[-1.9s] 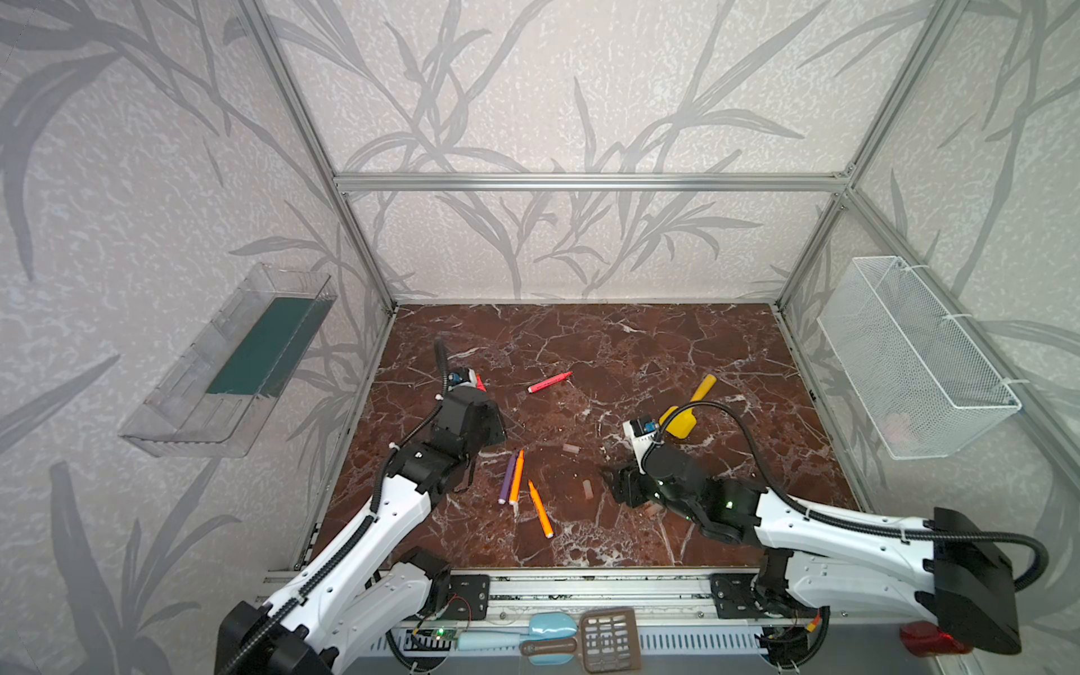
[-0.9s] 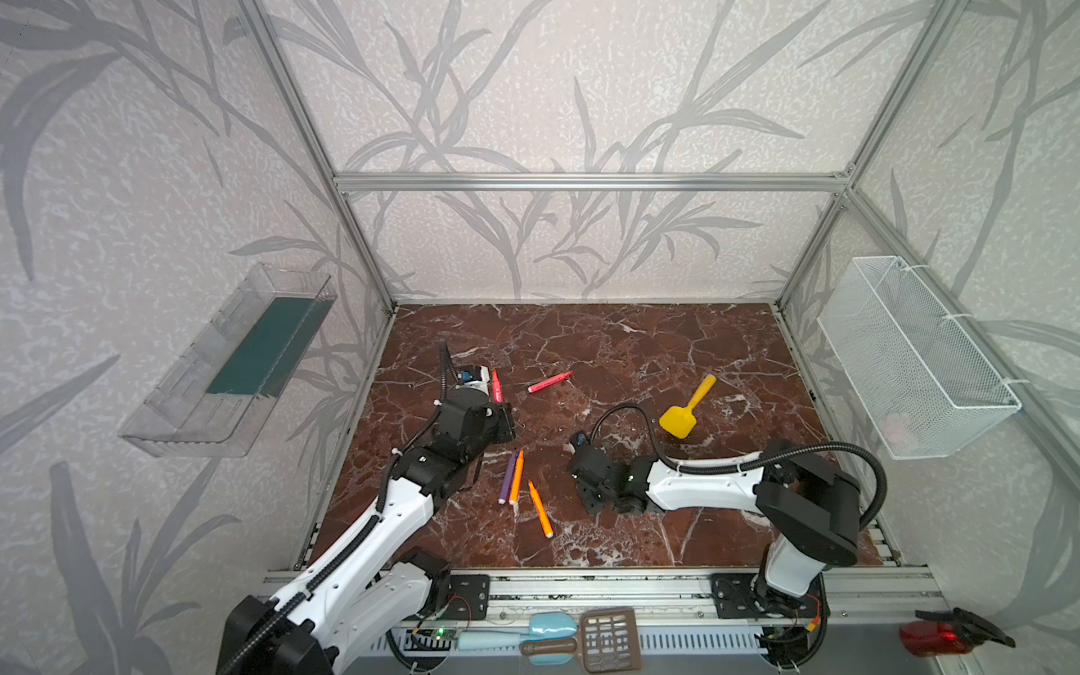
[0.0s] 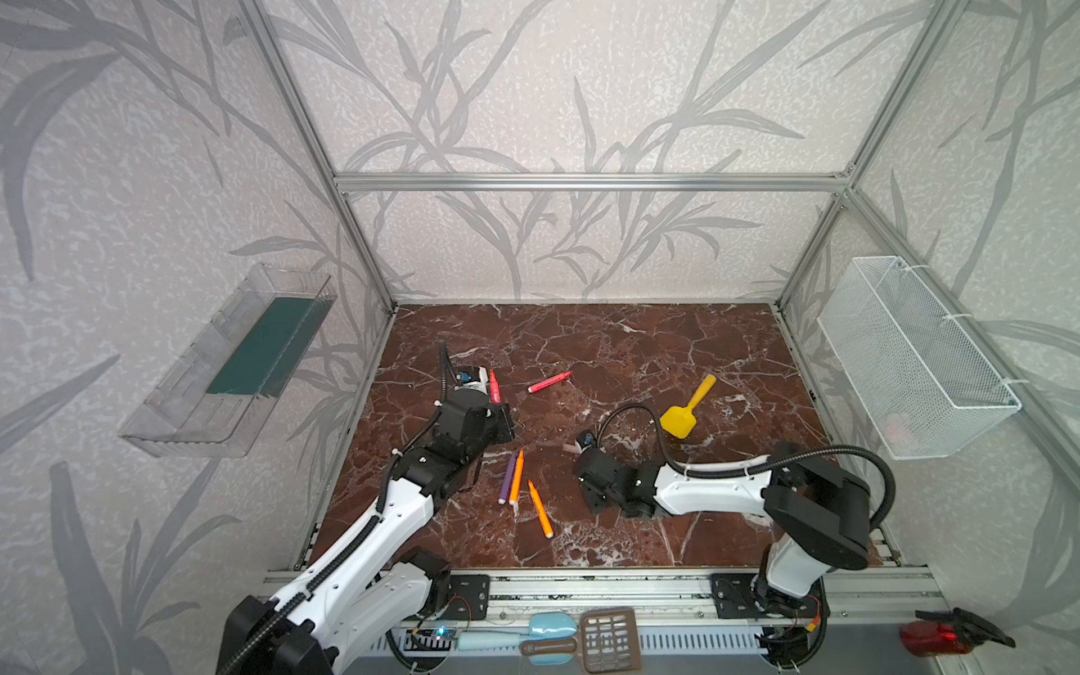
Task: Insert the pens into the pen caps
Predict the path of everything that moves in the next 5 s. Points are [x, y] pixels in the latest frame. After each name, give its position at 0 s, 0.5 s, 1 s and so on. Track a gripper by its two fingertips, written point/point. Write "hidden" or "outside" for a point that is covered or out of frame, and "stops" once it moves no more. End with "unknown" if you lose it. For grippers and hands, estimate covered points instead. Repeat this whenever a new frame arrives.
pink pen: [496, 391] [517, 414] [572, 452] [611, 470] [629, 469] [630, 467] [628, 463] [628, 459] [621, 453] stops
translucent pink pen cap: hidden [618, 439] [653, 415] [660, 417] [644, 424] [641, 423] [640, 426] [638, 430] [629, 429] stops
left gripper: [494, 405]/[506, 403] [513, 427]/[527, 425] [565, 463]/[579, 465] [601, 482]/[614, 488] [617, 481]/[631, 488] [618, 479]/[633, 484] [617, 475]/[632, 480] [614, 471]/[629, 476] [609, 466]/[625, 471] stops
right gripper: [584, 486]/[591, 496] [616, 439]/[617, 447] [655, 411]/[653, 420] [662, 411]/[658, 420] [644, 419]/[640, 428] [641, 417]/[638, 425] [641, 419]/[638, 428] [640, 424]/[636, 432] [631, 422]/[628, 431] [624, 429]/[620, 440] [628, 434]/[623, 445]

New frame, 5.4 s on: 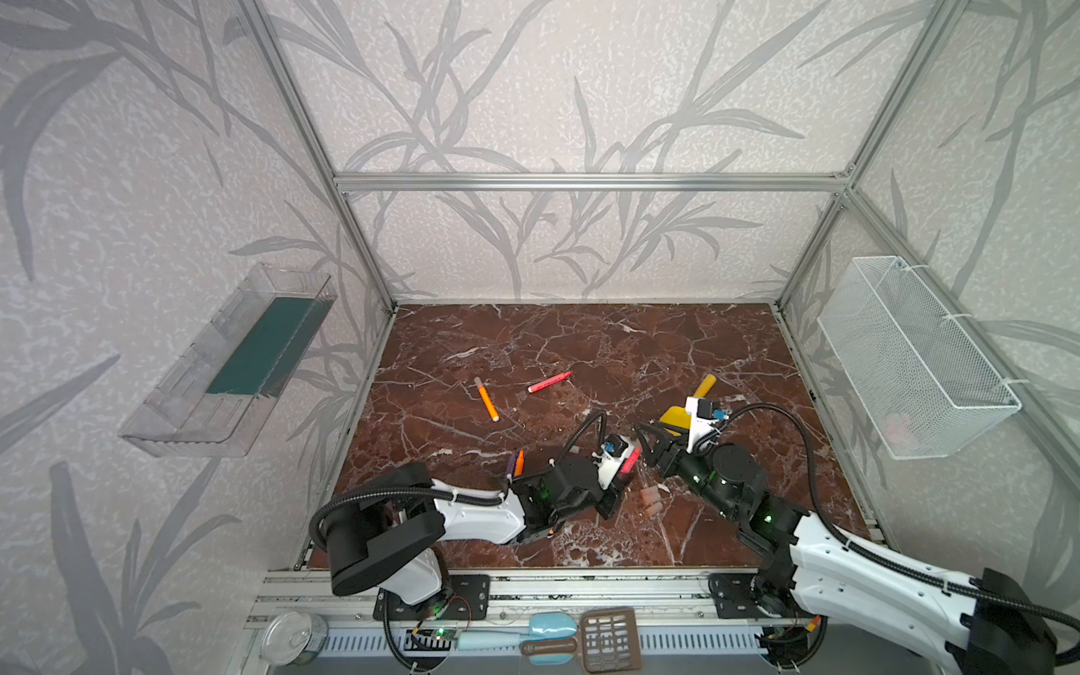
pink pen: [628, 464] [629, 465] [625, 457] [613, 447] [607, 445] [597, 448] [588, 450] [582, 447] [584, 447] [590, 458] [593, 460]
left gripper: [614, 472]/[629, 478] [617, 471]/[631, 478] [614, 463]/[627, 470] [603, 452]/[616, 459] [595, 452]/[608, 459] [586, 455]/[598, 462] [577, 458]/[591, 465] [572, 455]/[586, 462] [573, 455]/[587, 462] [579, 466]/[593, 473] [582, 468]/[596, 474]
right gripper: [641, 427]/[638, 437] [643, 433]/[639, 442] [637, 428]/[633, 438] [624, 418]/[619, 428] [615, 416]/[610, 426] [608, 421]/[603, 431] [603, 423]/[598, 433] [599, 422]/[594, 432] [600, 422]/[595, 432] [606, 429]/[601, 439] [607, 430]/[602, 440]

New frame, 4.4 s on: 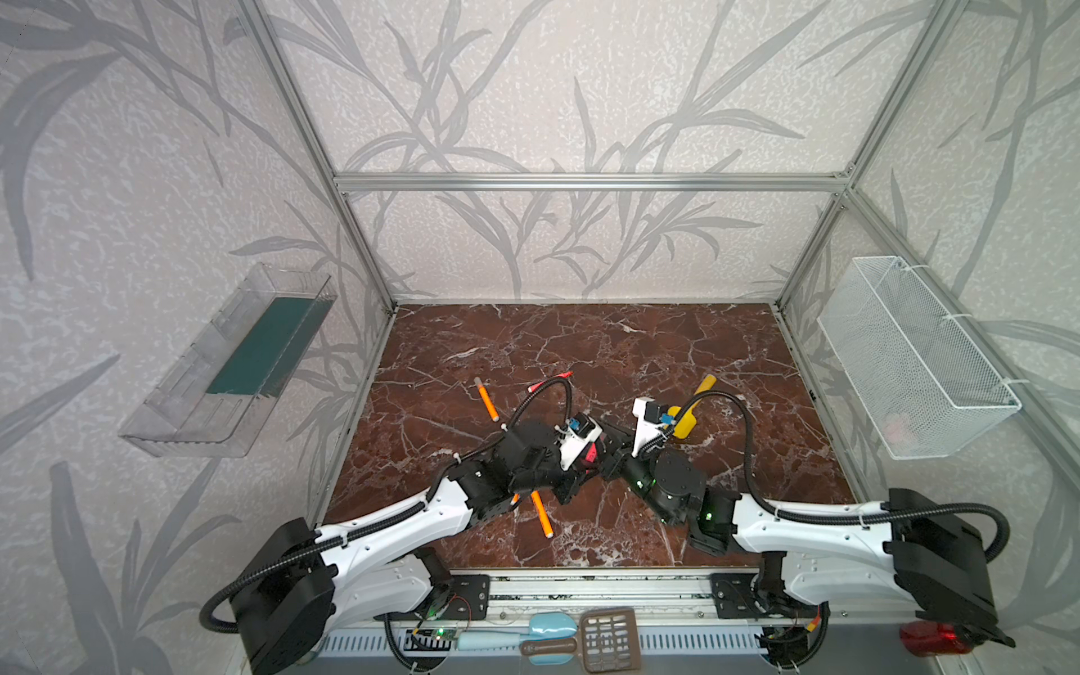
pink pen: [589, 457] [592, 460] [595, 462] [593, 457] [591, 451] [589, 448] [582, 436] [541, 376] [482, 382] [478, 407] hidden
translucent pink pen cap: hidden hidden hidden hidden hidden hidden hidden [539, 357] [476, 359] hidden hidden
left gripper: [579, 466]/[592, 472] [582, 467]/[595, 474] [585, 469]/[598, 476] [583, 464]/[597, 471] [580, 458]/[594, 464] [579, 456]/[592, 462] [573, 445]/[587, 451] [536, 391]/[551, 389] [480, 395]/[493, 392] [477, 416]/[488, 412] [475, 413]/[488, 407]
right gripper: [606, 429]/[601, 439] [607, 429]/[602, 440] [607, 430]/[602, 440] [606, 426]/[601, 437] [604, 421]/[599, 432] [604, 424]/[597, 437] [605, 440]/[599, 461] [614, 460]/[619, 480] [674, 431]/[673, 450] [701, 431]/[697, 448] [691, 427]/[687, 444]

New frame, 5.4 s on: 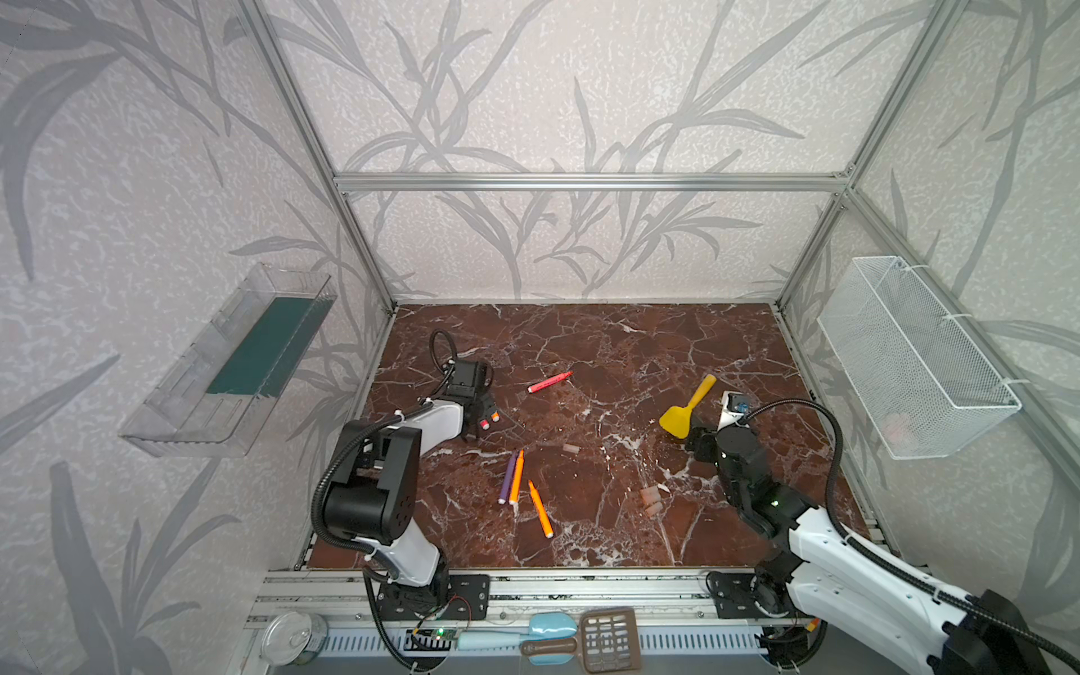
pink pen: [548, 383] [548, 383] [548, 383] [548, 383] [547, 380] hidden hidden [572, 390] [591, 412] [615, 440] [622, 449]
left gripper: [472, 410]/[489, 403] [513, 385]/[523, 397] [543, 370]/[547, 391] [555, 364]/[559, 386] [552, 372]/[556, 386] [551, 382]/[558, 389] [550, 387]/[557, 394] [556, 398]/[566, 403] [577, 428]/[589, 433] [598, 458]/[610, 465] [603, 466]/[615, 473]
right gripper: [694, 429]/[688, 445] [694, 429]/[688, 445] [694, 429]/[688, 445] [694, 429]/[688, 445] [694, 429]/[688, 445] [694, 429]/[688, 445] [694, 429]/[688, 445] [686, 421]/[683, 440] [659, 425]/[655, 442] [631, 435]/[624, 448] [630, 434]/[621, 444]

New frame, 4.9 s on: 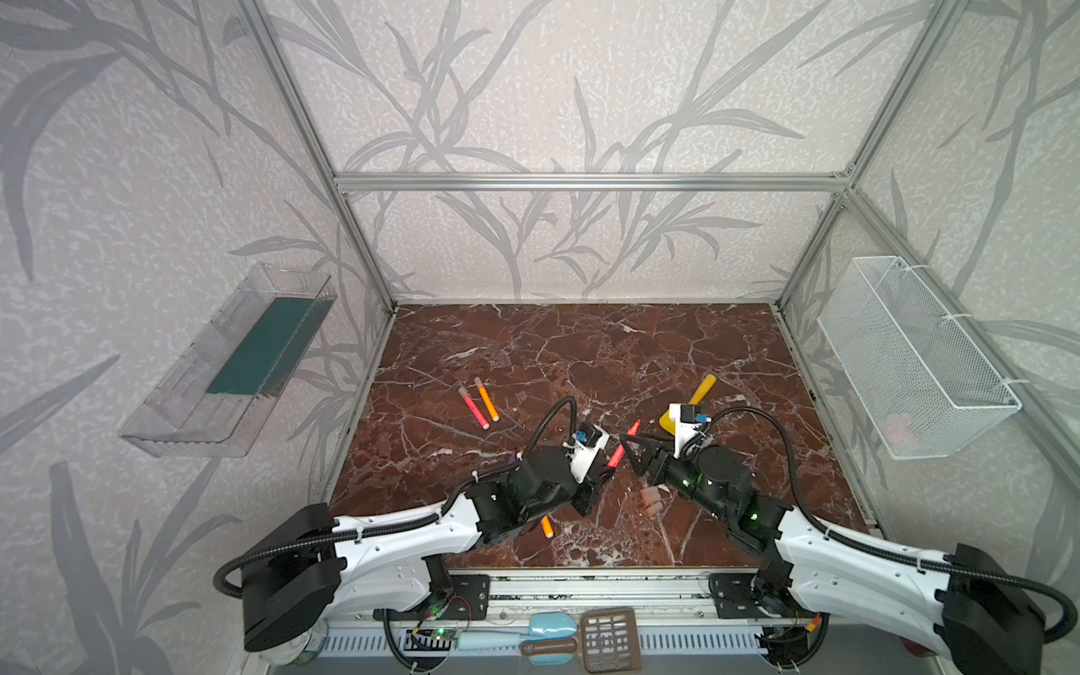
pink pen: [621, 449] [628, 451] [624, 452] [614, 455] [613, 454] [605, 447] [569, 412] [538, 387] [524, 402] [498, 422] [505, 422]
left gripper: [602, 466]/[614, 472] [607, 467]/[619, 474] [609, 467]/[621, 474] [605, 464]/[619, 470] [604, 462]/[618, 469] [597, 456]/[611, 462] [563, 427]/[577, 429] [534, 406]/[548, 404] [521, 421]/[535, 419] [494, 437]/[508, 434] [502, 437]/[513, 433]
right gripper: [629, 434]/[621, 444] [633, 435]/[624, 445] [631, 437]/[625, 447] [624, 442]/[619, 453] [623, 443]/[618, 454] [625, 440]/[618, 452] [627, 440]/[622, 451] [619, 441]/[615, 453] [576, 445]/[575, 461] stops

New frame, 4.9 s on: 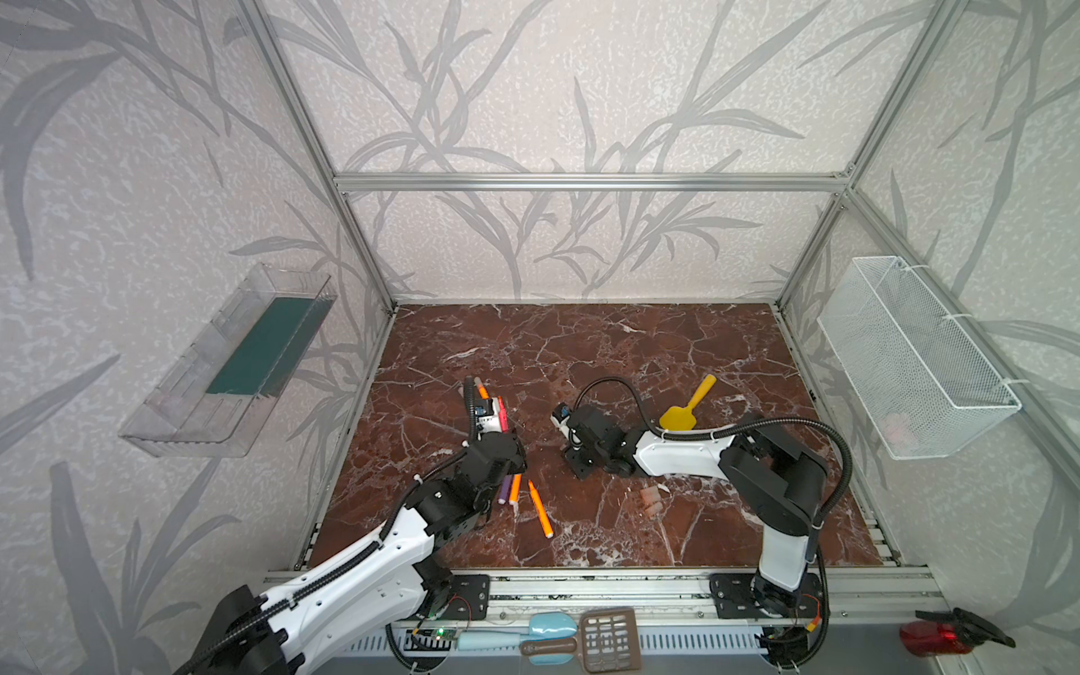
pink pen: [505, 422] [506, 422] [504, 420] [503, 421] [503, 423] [499, 427] [497, 430] [507, 430] [542, 434] [581, 443] [603, 447]
translucent pink pen cap: hidden [570, 449] hidden [565, 439] hidden hidden hidden hidden [628, 420] [662, 412] [657, 408]
left gripper: [501, 437]/[513, 434] [503, 435]/[515, 432] [501, 434]/[514, 430] [499, 434]/[513, 431] [499, 438]/[514, 435] [497, 441]/[511, 437] [494, 443]/[508, 439] [503, 444]/[517, 441] [535, 449]/[550, 448] [572, 457]/[587, 459] [593, 460]/[608, 463]
right gripper: [567, 444]/[569, 461] [571, 442]/[573, 459] [569, 434]/[572, 451] [567, 432]/[571, 448] [560, 438]/[565, 453] [557, 440]/[562, 452] [556, 440]/[561, 451] [576, 432]/[579, 442] [628, 416]/[627, 425] [663, 408]/[660, 416] [659, 403]/[656, 411]

